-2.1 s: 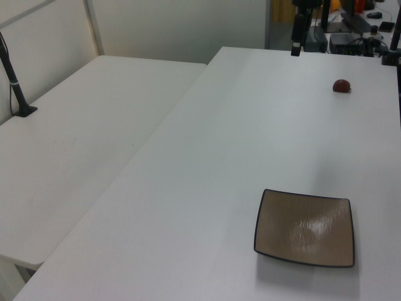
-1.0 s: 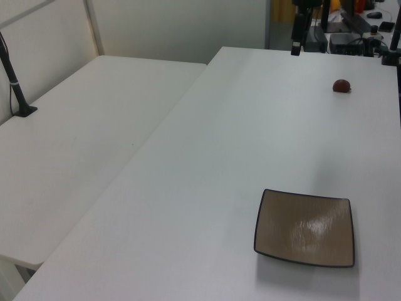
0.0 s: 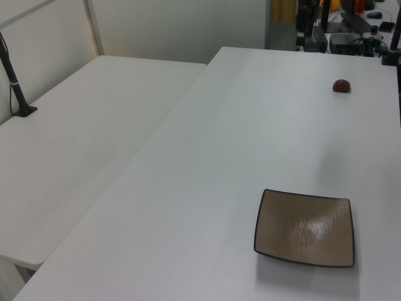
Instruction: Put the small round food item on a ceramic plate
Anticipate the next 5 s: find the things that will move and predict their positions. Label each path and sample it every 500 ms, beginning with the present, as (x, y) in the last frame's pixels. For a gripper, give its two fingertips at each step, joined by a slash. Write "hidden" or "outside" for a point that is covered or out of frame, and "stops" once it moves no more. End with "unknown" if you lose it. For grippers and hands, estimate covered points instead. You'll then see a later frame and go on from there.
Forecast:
small brown round food: (341, 86) (341, 86) (341, 86) (341, 86) (341, 86) (341, 86) (341, 86) (341, 86) (341, 71) (337, 46) (324, 41)
gripper: (308, 37)/(300, 46) (321, 23)/(318, 34) (340, 18)/(338, 29) (345, 41)/(343, 51) (344, 60)/(342, 71) (344, 72)/(341, 83) (343, 80)/(340, 91) (342, 86)/(341, 90) (342, 81)/(342, 83) (337, 45)/(337, 48) (322, 43)/(323, 46)

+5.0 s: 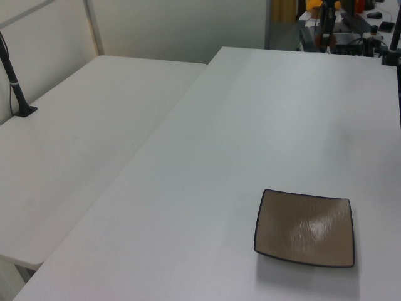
small brown round food: (325, 40) (309, 60) (308, 92) (313, 136) (303, 184) (302, 217) (302, 227) stops
gripper: (323, 43)/(324, 46) (307, 63)/(308, 67) (307, 93)/(308, 98) (311, 136)/(313, 142) (301, 189)/(302, 196) (301, 218)/(302, 227) (301, 225)/(302, 236) (300, 213)/(301, 239) (294, 165)/(290, 188) (298, 96)/(286, 113) (314, 59)/(296, 71)

